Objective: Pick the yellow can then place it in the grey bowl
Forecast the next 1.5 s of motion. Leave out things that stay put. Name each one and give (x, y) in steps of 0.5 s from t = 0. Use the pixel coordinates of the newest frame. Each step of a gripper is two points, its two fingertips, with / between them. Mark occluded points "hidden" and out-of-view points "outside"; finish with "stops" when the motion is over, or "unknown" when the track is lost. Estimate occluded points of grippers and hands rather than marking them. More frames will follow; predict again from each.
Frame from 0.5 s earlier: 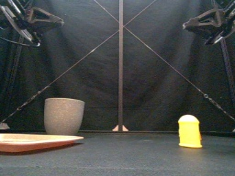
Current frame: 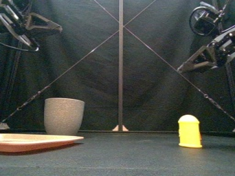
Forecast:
left gripper: (61, 28)/(61, 31) (61, 30)/(60, 32) (61, 34)/(60, 36) (61, 35)/(61, 37)
right gripper: (178, 69)/(179, 71) (170, 74)/(167, 81) (175, 94)/(165, 104) (185, 112)/(167, 119)

